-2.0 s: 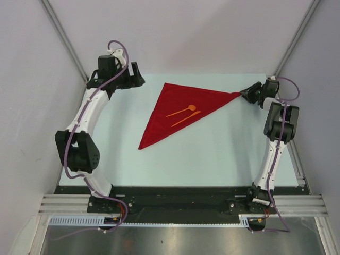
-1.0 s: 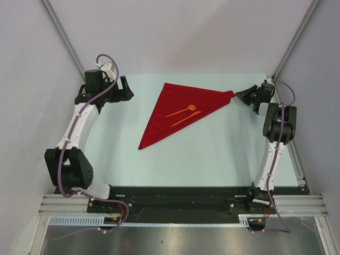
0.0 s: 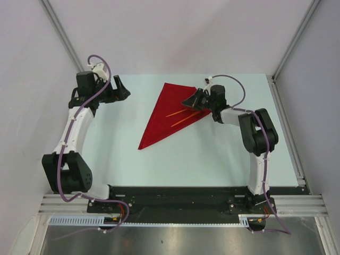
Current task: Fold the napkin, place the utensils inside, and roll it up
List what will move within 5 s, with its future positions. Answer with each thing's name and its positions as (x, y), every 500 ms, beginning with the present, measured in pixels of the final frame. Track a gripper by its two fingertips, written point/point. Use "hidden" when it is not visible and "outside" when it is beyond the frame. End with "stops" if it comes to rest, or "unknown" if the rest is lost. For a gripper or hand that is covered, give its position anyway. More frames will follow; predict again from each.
red cloth napkin: (175, 110) (174, 110) (174, 110) (174, 110) (174, 110) (174, 110) (174, 110) (175, 110) (179, 107) (182, 105) (183, 105)
robot's left gripper: (114, 95)/(129, 93) (115, 95)/(129, 92) (116, 95)/(129, 92) (123, 129)/(136, 124) (134, 145)/(146, 141) (137, 146)/(147, 143) (138, 146)/(146, 145) (145, 145)/(145, 145) (163, 124)/(163, 124) (192, 111)/(192, 111) (201, 113)/(201, 113)
robot's right gripper: (183, 103)/(183, 103) (178, 113)/(178, 113) (175, 114)/(176, 114) (177, 105)/(182, 106) (192, 105)/(196, 107) (194, 101)/(198, 103) (195, 100)/(199, 102) (195, 100)/(200, 102) (199, 103)/(203, 105) (204, 107)/(208, 109) (206, 107)/(210, 110)

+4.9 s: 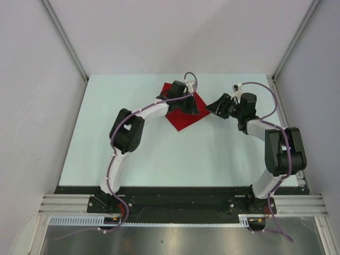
red cloth napkin: (183, 105) (183, 105) (183, 105) (184, 104) (184, 104) (184, 104) (184, 104) (185, 104) (185, 104) (185, 105) (185, 116)
robot's left gripper: (199, 113)/(199, 113) (203, 112)/(203, 112) (205, 109)/(205, 109) (206, 109)/(206, 109) (208, 109)/(208, 109) (209, 109)/(209, 109) (207, 108)/(215, 108) (198, 96)/(209, 96) (173, 104)/(184, 104) (166, 112)/(177, 111) (154, 134)/(166, 133)
robot's right gripper: (206, 107)/(210, 110) (208, 107)/(212, 110) (209, 108)/(213, 111) (210, 110)/(214, 113) (210, 111)/(215, 114) (211, 111)/(215, 114) (214, 109)/(218, 112) (215, 105)/(220, 109) (209, 105)/(213, 108) (208, 111)/(208, 111) (202, 133)/(202, 133)

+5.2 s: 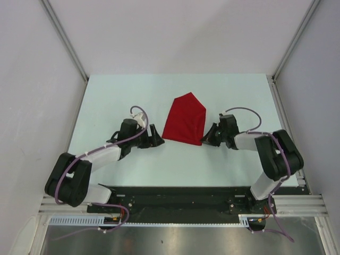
red cloth napkin: (186, 121) (190, 135) (190, 135) (191, 135) (191, 136) (192, 137) (192, 137) (191, 137) (191, 137) (190, 138) (189, 140)
robot's left gripper: (152, 142)/(163, 141) (153, 151)/(162, 150) (161, 152)/(166, 151) (165, 152)/(169, 151) (168, 152)/(169, 152) (169, 153)/(169, 153) (168, 152)/(168, 152) (168, 151)/(168, 151) (167, 150)/(167, 150) (165, 150)/(167, 148) (154, 144)/(160, 143)
robot's right gripper: (201, 141)/(201, 141) (206, 157)/(206, 157) (207, 158)/(207, 158) (207, 158)/(207, 158) (208, 158)/(208, 158) (206, 146)/(218, 146) (175, 158)/(187, 149) (170, 159)/(179, 149) (180, 156)/(188, 150) (184, 155)/(184, 155) (182, 160)/(182, 160)

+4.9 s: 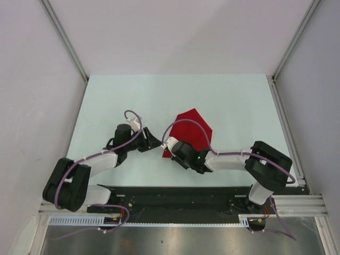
red cloth napkin: (189, 139) (188, 145) (189, 145) (189, 145) (190, 145) (190, 144) (190, 144) (189, 143) (189, 143) (190, 145) (190, 147)
robot's left gripper: (156, 145)/(162, 143) (154, 147)/(163, 150) (161, 152)/(170, 159) (165, 153)/(173, 161) (166, 152)/(172, 158) (169, 154)/(169, 154) (169, 154)/(169, 154) (170, 153)/(170, 153) (170, 153)/(170, 153) (169, 153)/(170, 153) (164, 150)/(171, 151)
robot's right gripper: (183, 159)/(183, 159) (180, 165)/(180, 165) (180, 165)/(180, 165) (181, 164)/(181, 164) (182, 163)/(182, 163) (182, 163)/(182, 163) (183, 153)/(187, 153) (190, 164)/(199, 157) (193, 168)/(201, 161) (195, 171)/(195, 171) (192, 172)/(192, 172)

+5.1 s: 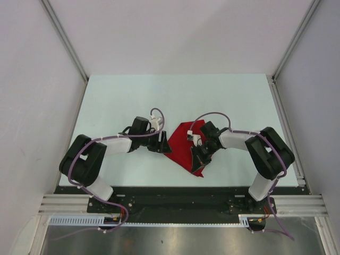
red cloth napkin: (190, 147) (189, 146) (189, 146) (189, 146) (189, 146) (189, 146) (189, 146) (189, 146) (188, 147) (188, 154) (189, 154)
robot's left gripper: (163, 149)/(171, 151) (159, 144)/(168, 145) (164, 143)/(170, 144) (167, 146)/(167, 146) (167, 146)/(167, 146) (167, 146)/(167, 146) (167, 146)/(167, 146) (167, 146)/(167, 146) (161, 140)/(168, 140) (155, 146)/(163, 147) (161, 151)/(167, 152)
robot's right gripper: (192, 172)/(192, 172) (193, 169)/(193, 169) (193, 169)/(193, 169) (193, 169)/(193, 169) (190, 151)/(198, 149) (174, 157)/(180, 149) (174, 160)/(178, 154) (175, 160)/(179, 155) (175, 160)/(176, 159) (177, 168)/(178, 167) (178, 166)/(179, 166)

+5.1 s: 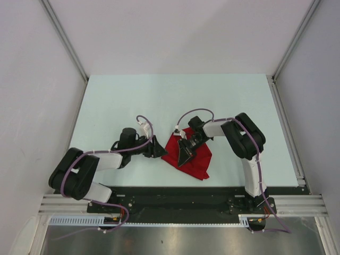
robot's left gripper: (162, 151)/(168, 152) (167, 154)/(168, 154) (166, 155)/(166, 155) (167, 154)/(167, 154) (167, 154)/(167, 154) (164, 151)/(168, 150) (159, 144)/(166, 144) (162, 148)/(168, 149) (168, 150)/(170, 150) stops
robot's right gripper: (178, 166)/(179, 166) (178, 165)/(179, 165) (177, 160)/(180, 161) (179, 163)/(186, 154) (181, 171)/(188, 160) (180, 167)/(182, 164) (180, 166)/(181, 166) (183, 166)/(183, 166) (183, 165)/(184, 166) (183, 160)/(187, 162) (176, 165)/(183, 155)

